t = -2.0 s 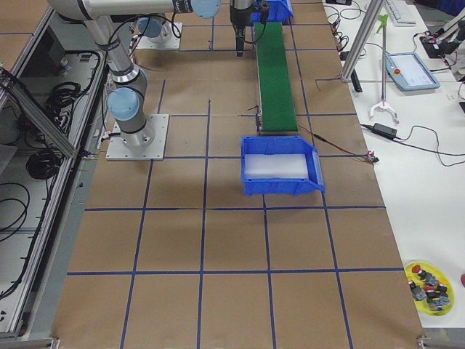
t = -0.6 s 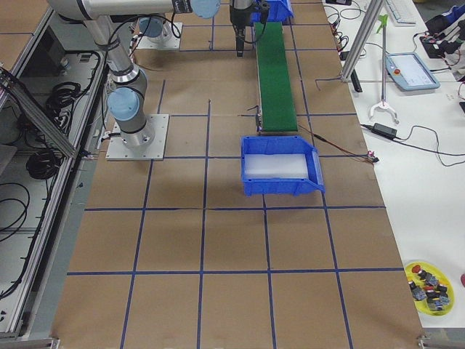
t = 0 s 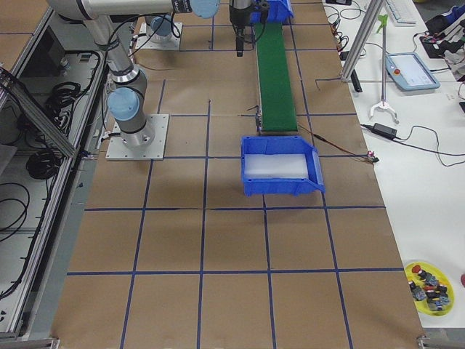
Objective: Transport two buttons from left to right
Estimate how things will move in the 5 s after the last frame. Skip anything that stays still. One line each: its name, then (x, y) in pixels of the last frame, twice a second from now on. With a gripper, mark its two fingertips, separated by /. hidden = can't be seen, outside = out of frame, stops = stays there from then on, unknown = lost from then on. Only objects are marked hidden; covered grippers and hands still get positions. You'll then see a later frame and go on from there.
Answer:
robot's left gripper: outside outside outside outside/(256, 5) (254, 7)/(254, 15) (253, 10)/(253, 16) (254, 9)/(254, 12) outside outside outside (265, 5)/(265, 8)

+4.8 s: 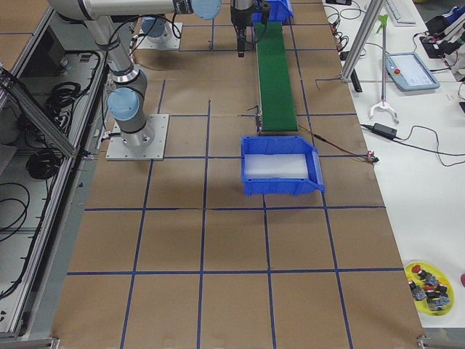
yellow-capped push button: hidden hidden hidden (272, 29) (272, 33) (272, 36) (272, 40) (273, 43) (273, 46) (273, 49) (274, 52)
robot's left gripper: outside/(266, 1) (268, 17)/(268, 21) (272, 28)/(272, 32) (273, 30)/(273, 36) (274, 19)/(275, 28) outside/(272, 9) outside outside outside outside (267, 1)/(267, 8)

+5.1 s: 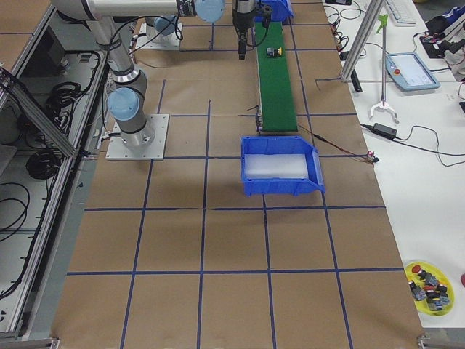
yellow-capped push button: (274, 52) (274, 55) (275, 57) (275, 60) (275, 63) (276, 66) (276, 69) (276, 72) (277, 74) (277, 77) (278, 81)
robot's left gripper: (267, 3)/(267, 9) (269, 7)/(269, 14) (270, 8)/(270, 14) (272, 7)/(272, 10) outside outside outside outside (267, 11)/(267, 14) (268, 23)/(269, 26) (269, 27)/(269, 31)
robot's right gripper: (242, 44)/(242, 59) (242, 45)/(242, 60) (242, 45)/(241, 60) (242, 46)/(241, 61) (242, 46)/(241, 61) (242, 46)/(241, 61) (243, 47)/(242, 62) (251, 55)/(251, 70) (263, 67)/(263, 82) (267, 77)/(267, 91) (271, 80)/(271, 94)

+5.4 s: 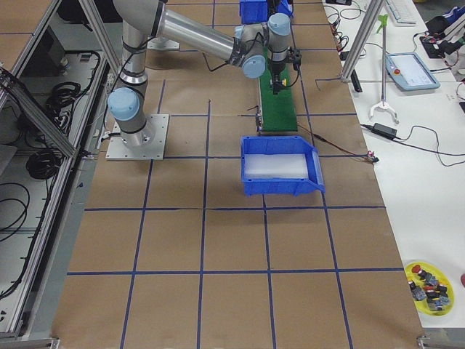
yellow-capped push button: (278, 84) (279, 87) (279, 90) (279, 94) (280, 97) (281, 102) (282, 108) (275, 133) (269, 154) (264, 167) (262, 168)
robot's left gripper: (270, 24)/(271, 31) (267, 10)/(269, 18) outside/(255, 2) outside stops
robot's right gripper: (275, 80)/(275, 94) (276, 82)/(276, 96) (278, 83)/(278, 97) (276, 86)/(277, 101) (275, 92)/(276, 103) (280, 97)/(280, 103) (279, 103)/(279, 110) (268, 135)/(269, 143) (261, 160)/(262, 168) (257, 166)/(259, 174) (254, 167)/(256, 175)

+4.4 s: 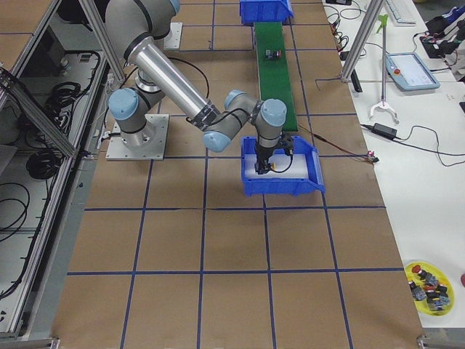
red-capped push button: (273, 55) (274, 58) (274, 61) (274, 64) (275, 67) (275, 70) (276, 73) (276, 77) (276, 80) (277, 83) (277, 86)
robot's right gripper: (259, 166)/(260, 174) (254, 167)/(256, 175) (256, 163)/(258, 176) (269, 151)/(273, 169) (284, 106)/(287, 123) (283, 60)/(284, 74) (279, 63)/(281, 76) (277, 75)/(278, 89) (276, 75)/(277, 90) (279, 77)/(279, 92) (279, 80)/(279, 94)

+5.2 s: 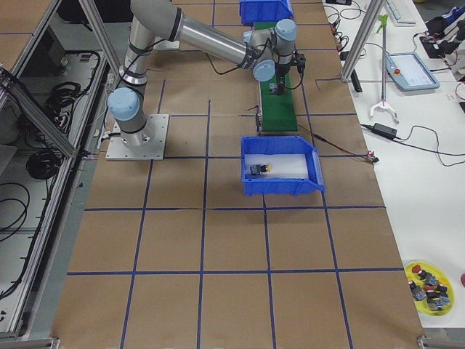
red-capped push button: (278, 88) (279, 91) (280, 94) (285, 103) (295, 125) (304, 146) (298, 153) (293, 161) (289, 166) stops
robot's right gripper: (279, 81)/(279, 95) (277, 85)/(278, 98) (277, 93)/(277, 99) (283, 97)/(284, 104) (295, 114)/(298, 121) (300, 147)/(303, 156) (293, 158)/(296, 167) (287, 161)/(290, 169) (285, 162)/(289, 172) (287, 153)/(295, 171) (286, 128)/(289, 147)

